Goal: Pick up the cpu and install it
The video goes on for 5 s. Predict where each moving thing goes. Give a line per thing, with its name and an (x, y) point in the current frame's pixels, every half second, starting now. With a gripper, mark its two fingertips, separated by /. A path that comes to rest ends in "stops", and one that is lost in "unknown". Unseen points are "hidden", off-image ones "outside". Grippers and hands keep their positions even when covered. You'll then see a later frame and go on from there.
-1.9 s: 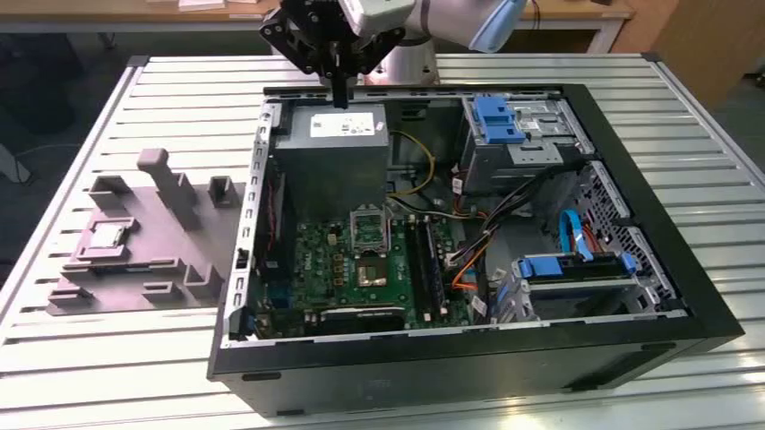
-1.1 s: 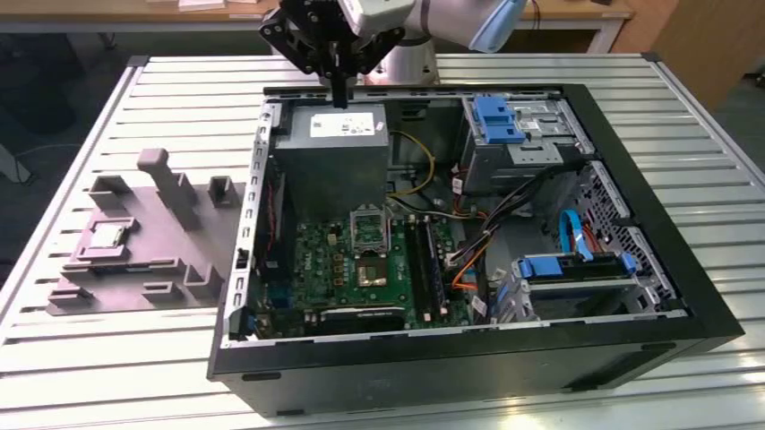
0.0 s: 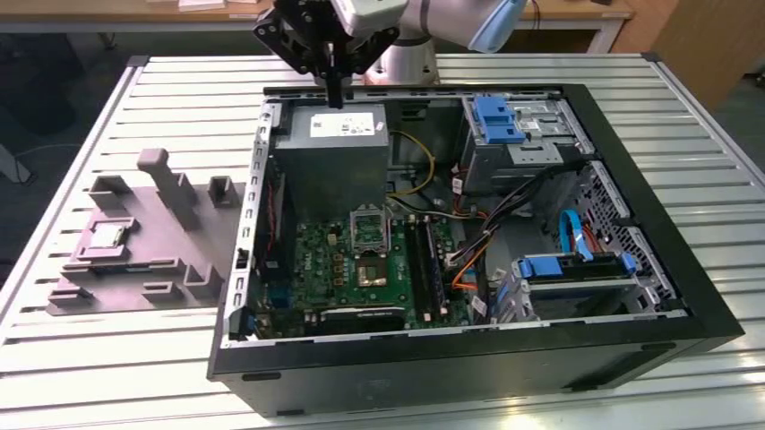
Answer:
gripper: (338, 107)/(338, 107) (337, 107)/(337, 107) (336, 107)/(335, 107) (323, 108)/(322, 108) (322, 108)/(321, 108) (317, 109)/(317, 109) (312, 109)/(311, 109) stops

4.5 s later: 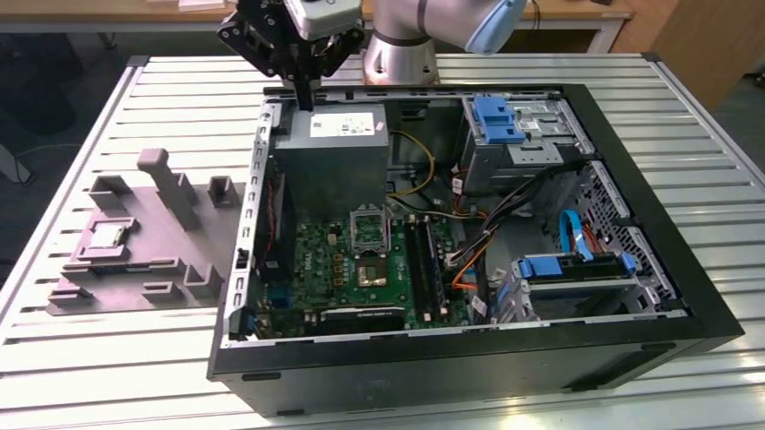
gripper: (309, 110)/(309, 110) (306, 110)/(306, 110) (304, 111)/(304, 111) (300, 111)/(300, 111) (295, 111)/(295, 111) (292, 112)/(291, 112) (289, 112)/(288, 112) (286, 112)/(286, 112) (284, 112)/(283, 112) stops

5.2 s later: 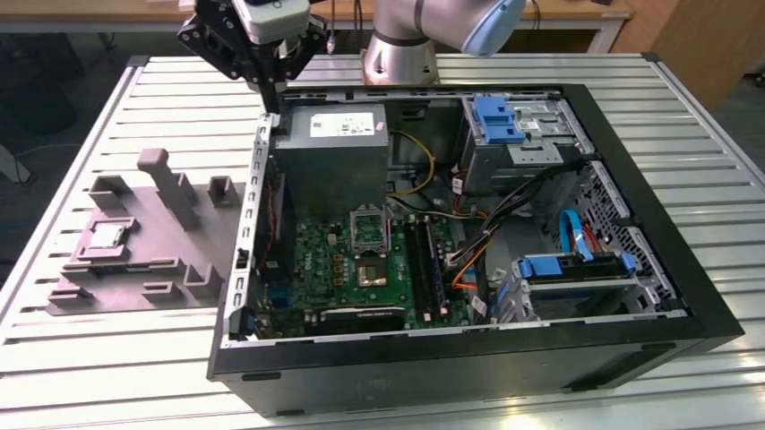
gripper: (277, 113)/(277, 113) (273, 113)/(273, 113) (268, 113)/(268, 113) (265, 114)/(265, 114) (263, 114)/(262, 114) (260, 114)/(260, 114) (258, 114)/(257, 114) (256, 115)/(256, 115) stops

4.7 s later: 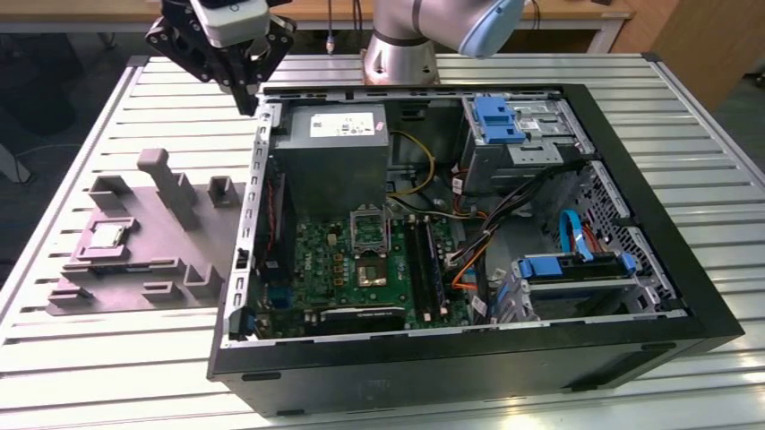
gripper: (251, 115)/(251, 115) (250, 115)/(250, 115) (249, 115)/(249, 115) (248, 116)/(247, 116) (243, 116)/(243, 116) (236, 116)/(236, 116) (224, 117)/(224, 117) (220, 117)/(219, 117) stops

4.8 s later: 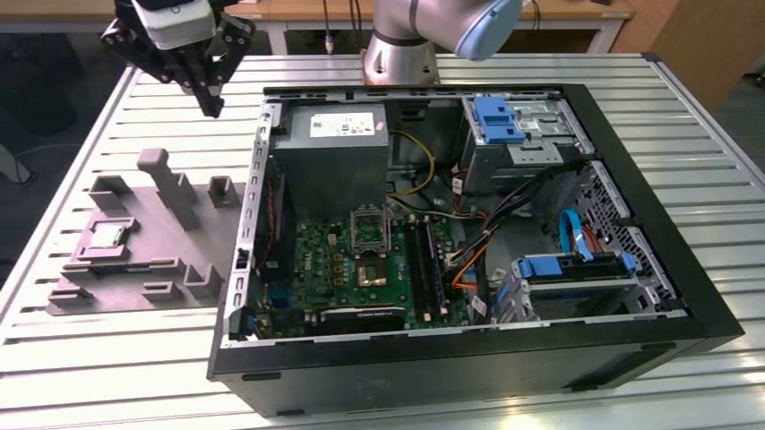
gripper: (217, 117)/(216, 117) (214, 118)/(213, 118) (212, 118)/(212, 118) (210, 118)/(210, 118) (209, 118)/(208, 118) (208, 118)/(207, 118) (208, 118)/(207, 118) (206, 118)/(206, 118) (205, 118)/(204, 118) (201, 118)/(201, 118) (198, 118)/(198, 118)

